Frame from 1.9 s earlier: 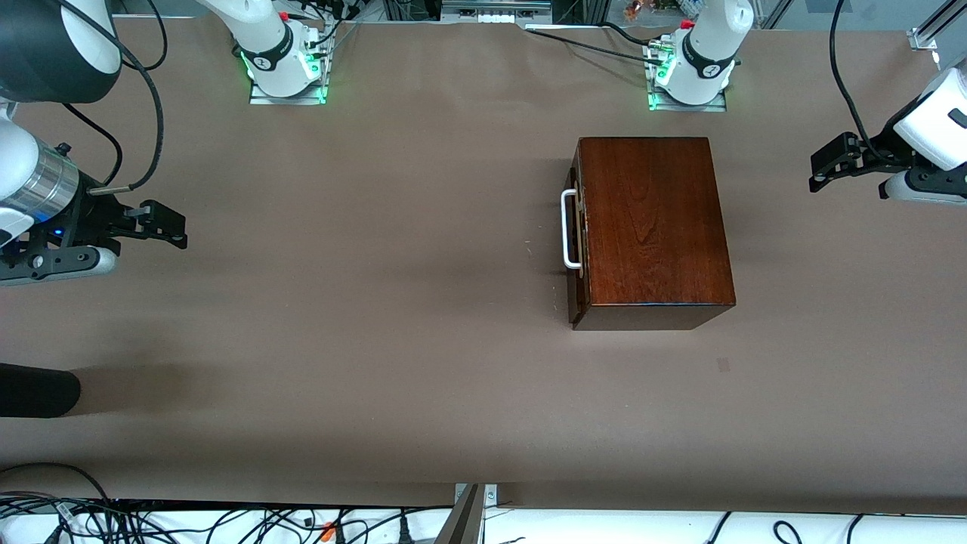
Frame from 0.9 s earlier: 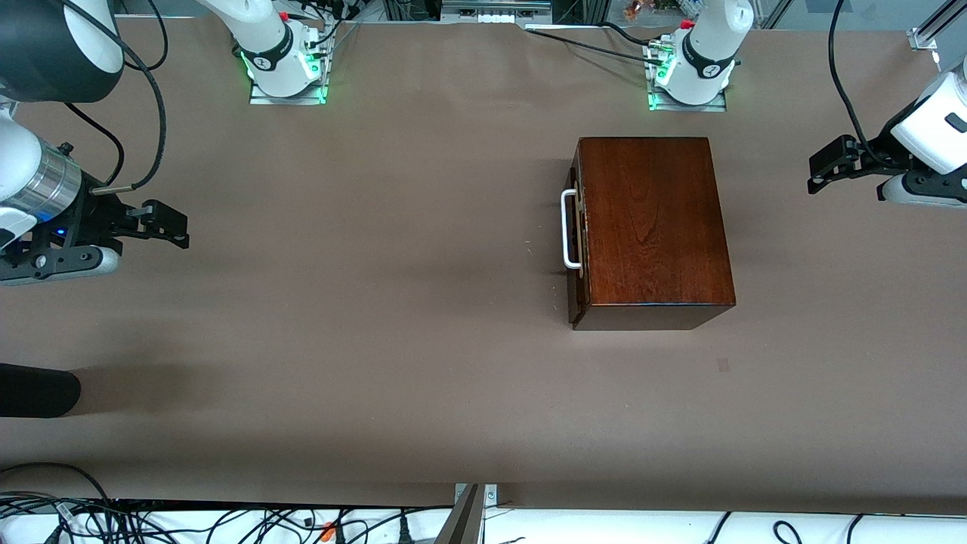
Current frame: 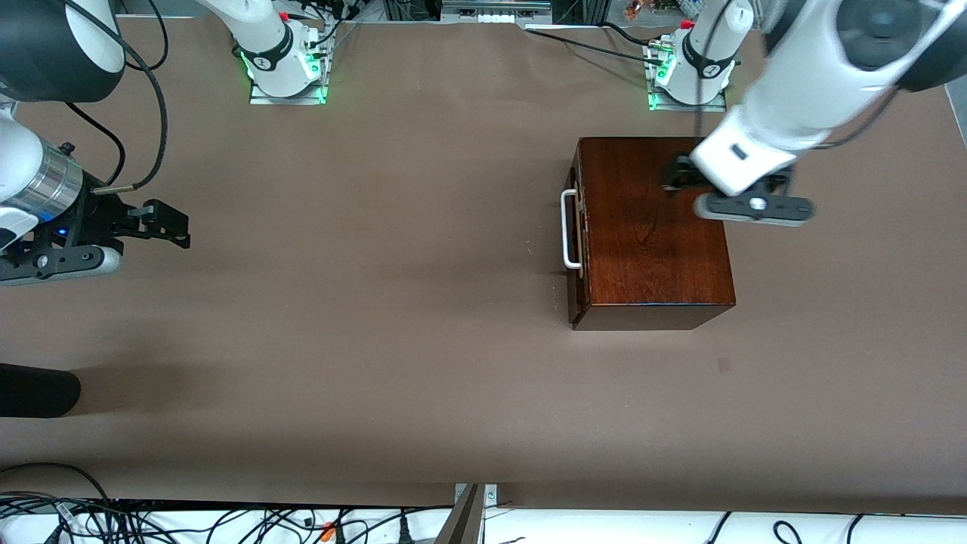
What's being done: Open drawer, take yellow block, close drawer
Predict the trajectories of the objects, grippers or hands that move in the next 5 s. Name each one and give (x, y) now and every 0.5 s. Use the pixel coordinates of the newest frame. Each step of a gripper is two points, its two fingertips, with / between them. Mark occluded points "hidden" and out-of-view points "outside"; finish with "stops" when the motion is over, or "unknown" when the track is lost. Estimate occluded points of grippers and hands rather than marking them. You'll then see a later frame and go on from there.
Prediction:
wooden drawer with white handle: (641, 228) (641, 228) (641, 228) (641, 228) (641, 228) (641, 228) (637, 228) (624, 228) (612, 228) (604, 228) (599, 228)
yellow block: hidden hidden hidden hidden hidden hidden hidden (584, 209) (573, 209) (565, 209) (561, 209)
robot's left gripper: (673, 192)/(732, 198) (542, 179)/(595, 179) (520, 184)/(568, 182) (517, 205)/(562, 202) (526, 223)/(568, 221) (532, 231)/(572, 228) (528, 235)/(568, 231) (508, 229)/(548, 224) (494, 227)/(534, 223) (490, 227)/(530, 223) (481, 226)/(522, 222)

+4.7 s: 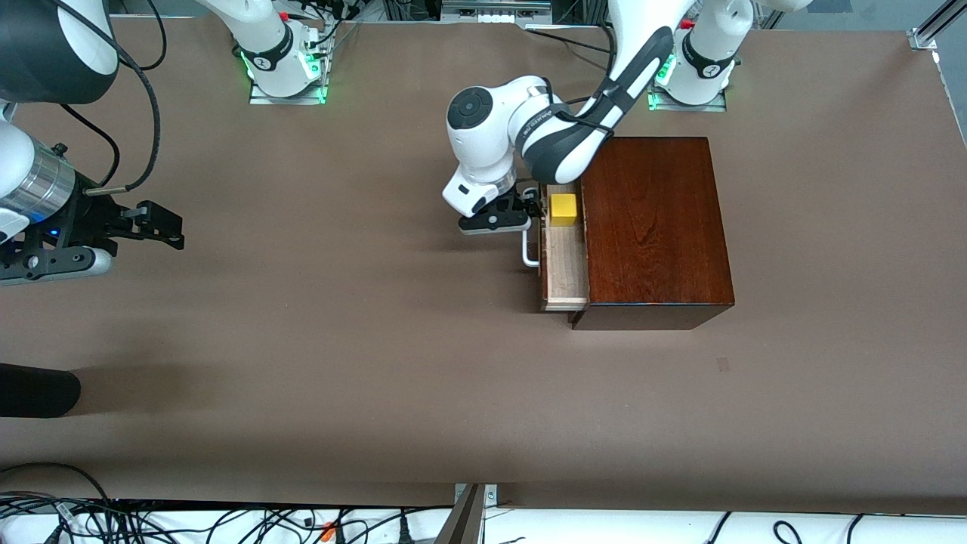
robot's left gripper: (485, 226)/(526, 223) (481, 225)/(522, 222) (477, 204)/(518, 200) (509, 173)/(559, 170) (644, 187)/(707, 193) (770, 200)/(835, 209) (800, 196)/(861, 201) stops
robot's right gripper: (118, 250)/(179, 244) (118, 250)/(179, 244) (119, 250)/(180, 244) (129, 257)/(188, 251) (210, 250)/(267, 233) (325, 217)/(373, 184) (466, 213)/(497, 176) (527, 214)/(541, 177) (551, 228)/(559, 194) (551, 232)/(557, 198) (551, 234)/(555, 204)

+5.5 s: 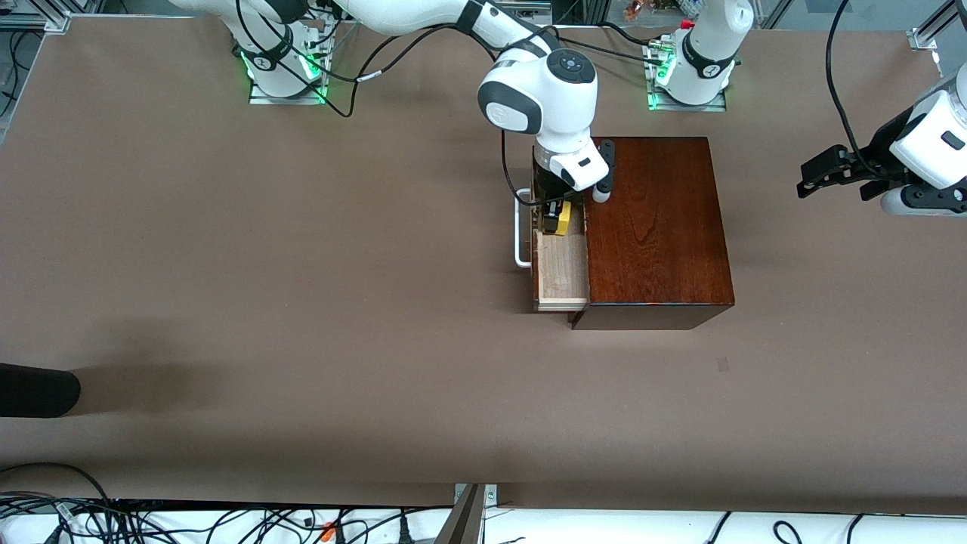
wooden drawer with white handle: (594, 228) (589, 228) (589, 228) (589, 228) (589, 228) (589, 228) (589, 228) (607, 228) (633, 228) stops
yellow block: (558, 218) (545, 209) (486, 223) (330, 286) (268, 295) (269, 296) (279, 286) stops
robot's left gripper: (801, 192)/(860, 193) (802, 191)/(861, 193) (791, 194)/(849, 201) (694, 174)/(744, 205) (550, 181)/(577, 225) (488, 206)/(489, 249) (502, 202)/(498, 243) (522, 203)/(518, 244) (547, 211)/(546, 252) (552, 210)/(551, 252) (541, 200)/(541, 244)
robot's right gripper: (551, 230)/(554, 210) (547, 210)/(555, 191) (475, 230)/(495, 208) (303, 303)/(332, 286) (247, 298)/(275, 287) (257, 295)/(281, 288) (268, 282)/(291, 279) (273, 289)/(295, 288) (252, 301)/(293, 298) (202, 290)/(252, 283) (134, 228)/(193, 218)

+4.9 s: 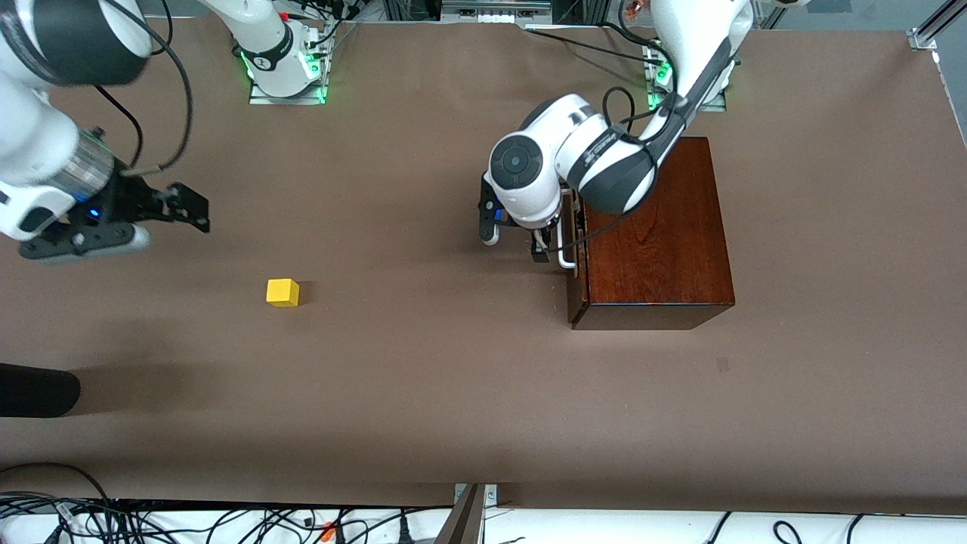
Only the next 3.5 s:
robot's left gripper: (547, 207)/(546, 250) (558, 171)/(574, 218) (690, 185)/(737, 228) (812, 200)/(882, 211) (833, 183)/(898, 183) (827, 180)/(890, 177) (819, 188)/(878, 181) (817, 191)/(876, 184)
robot's right gripper: (148, 238)/(206, 229) (102, 228)/(163, 216) stops

